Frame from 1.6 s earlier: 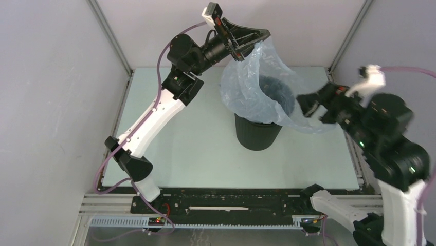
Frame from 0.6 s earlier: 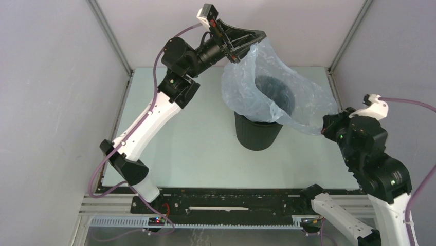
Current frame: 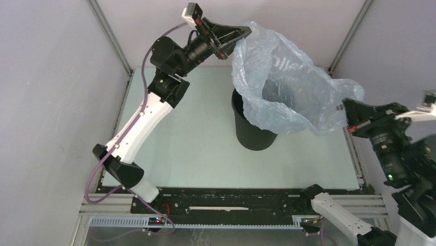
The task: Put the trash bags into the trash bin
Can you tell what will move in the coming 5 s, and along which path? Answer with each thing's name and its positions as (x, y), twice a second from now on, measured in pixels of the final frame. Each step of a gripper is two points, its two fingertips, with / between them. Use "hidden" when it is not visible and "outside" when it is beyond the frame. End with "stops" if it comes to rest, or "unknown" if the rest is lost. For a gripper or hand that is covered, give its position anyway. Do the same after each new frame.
translucent blue trash bag: (287, 84) (278, 84) (268, 83) (260, 82) (258, 81) (258, 81) (258, 82) (253, 85) (248, 84) (247, 86) (245, 90)
robot's left gripper: (250, 28)/(250, 28) (241, 28)/(241, 28) (231, 36)/(231, 36) (218, 38)/(218, 38) (210, 44)/(210, 44) (209, 44)/(209, 44) (210, 46)/(210, 46) (210, 47)/(210, 47) (209, 45)/(209, 45) (209, 44)/(209, 44) (216, 54)/(216, 54)
robot's right gripper: (345, 97)/(345, 97) (332, 79)/(332, 79) (308, 66)/(308, 66) (274, 50)/(274, 50) (248, 57)/(248, 57) (281, 87)/(293, 89) (318, 80)/(334, 87) (290, 85)/(296, 95) (266, 90)/(270, 101) (272, 85)/(280, 97) (268, 76)/(283, 76)

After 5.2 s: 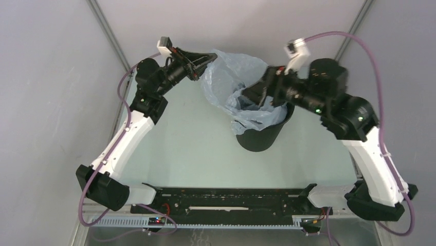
translucent blue trash bag: (244, 91) (244, 93) (245, 94) (245, 94) (253, 95) (264, 95) (270, 94) (268, 95) (267, 95) (265, 95) (259, 97)
robot's left gripper: (216, 54)/(216, 54) (216, 58)/(216, 58) (218, 58)/(218, 58) (218, 58)/(218, 58) (217, 63)/(217, 63) (240, 66)/(240, 66) (258, 68)/(258, 68) (244, 58)/(244, 58) (243, 59)/(243, 59) (242, 59)/(242, 59) (240, 62)/(240, 62)
robot's right gripper: (243, 91)/(258, 88) (230, 101)/(243, 98) (225, 108)/(240, 108) (231, 99)/(235, 99) (275, 86)/(275, 86) (301, 83)/(301, 83) (309, 81)/(309, 81) (314, 77)/(329, 88) (293, 77)/(310, 79) (251, 105)/(261, 104) (250, 113)/(260, 112)

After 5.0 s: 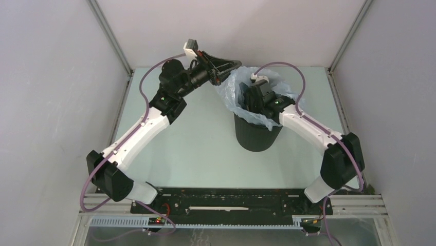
robot's left gripper: (240, 62)/(240, 62) (234, 73)/(234, 73) (233, 78)/(233, 78) (231, 80)/(232, 79) (198, 76)/(213, 70) (203, 79)/(221, 74) (210, 77)/(211, 77) (211, 61)/(211, 61) (219, 72)/(219, 72) (216, 92)/(216, 92) (216, 74)/(216, 74)
robot's right gripper: (249, 111)/(260, 110) (249, 124)/(259, 124) (245, 105)/(260, 105) (286, 80)/(306, 83) (300, 77)/(320, 84) (296, 77)/(313, 83) (308, 81)/(308, 81) (311, 82)/(311, 82) (303, 91)/(303, 91) (298, 107)/(298, 107) (301, 94)/(301, 94)

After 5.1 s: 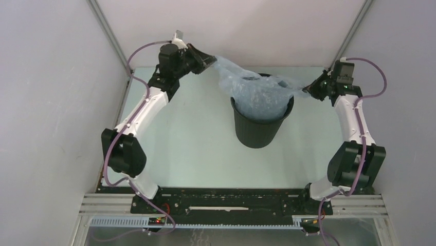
robot's left gripper: (216, 58)/(216, 58) (220, 77)/(220, 77) (215, 82)/(215, 82) (215, 101)/(215, 101) (194, 95)/(205, 84) (197, 95)/(207, 83) (209, 96)/(218, 84) (212, 58)/(223, 52) (241, 81)/(254, 79) (244, 100)/(254, 100) (251, 117)/(259, 119)
robot's right gripper: (305, 90)/(305, 90) (299, 104)/(299, 104) (302, 102)/(305, 104) (303, 110)/(303, 110) (310, 92)/(320, 104) (277, 79)/(289, 90) (252, 72)/(268, 76) (253, 88)/(263, 93) (271, 89)/(283, 99) (276, 87)/(287, 100) (279, 96)/(293, 108)

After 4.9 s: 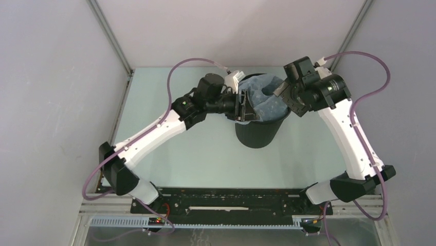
robot's left gripper: (252, 116)/(260, 118) (254, 121)/(262, 127) (254, 131)/(263, 136) (252, 129)/(262, 134) (233, 116)/(244, 118) (209, 118)/(218, 109) (218, 120)/(218, 120) (217, 110)/(217, 110) (217, 110)/(217, 109) (217, 108)/(218, 108) (218, 105)/(218, 105)
robot's right gripper: (279, 95)/(292, 108) (274, 95)/(292, 104) (272, 101)/(288, 107) (299, 119)/(306, 122) (287, 115)/(298, 120) (287, 116)/(291, 118) (287, 119)/(287, 119) (282, 118)/(291, 123) (296, 98)/(314, 104) (296, 75)/(308, 83) (295, 82)/(295, 82)

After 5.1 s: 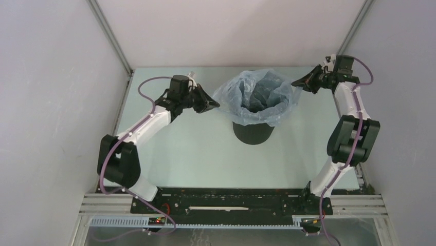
translucent blue trash bag: (258, 97) (256, 98) (254, 100) (252, 103) (252, 103) (252, 103) (252, 103) (251, 104) stops
robot's left gripper: (219, 105)/(219, 105) (222, 106)/(222, 106) (225, 112)/(225, 112) (217, 125)/(218, 124) (212, 127)/(219, 121) (216, 127)/(218, 125) (213, 124)/(216, 122) (213, 124)/(215, 122) (212, 124)/(215, 122) (211, 122)/(214, 120) (213, 120)/(215, 118)
robot's right gripper: (294, 84)/(294, 84) (288, 99)/(288, 99) (275, 110)/(275, 110) (282, 112)/(288, 119) (291, 105)/(297, 115) (284, 121)/(289, 128) (285, 117)/(293, 123) (272, 122)/(280, 128) (277, 131)/(287, 136) (279, 89)/(288, 90) (246, 104)/(253, 103)

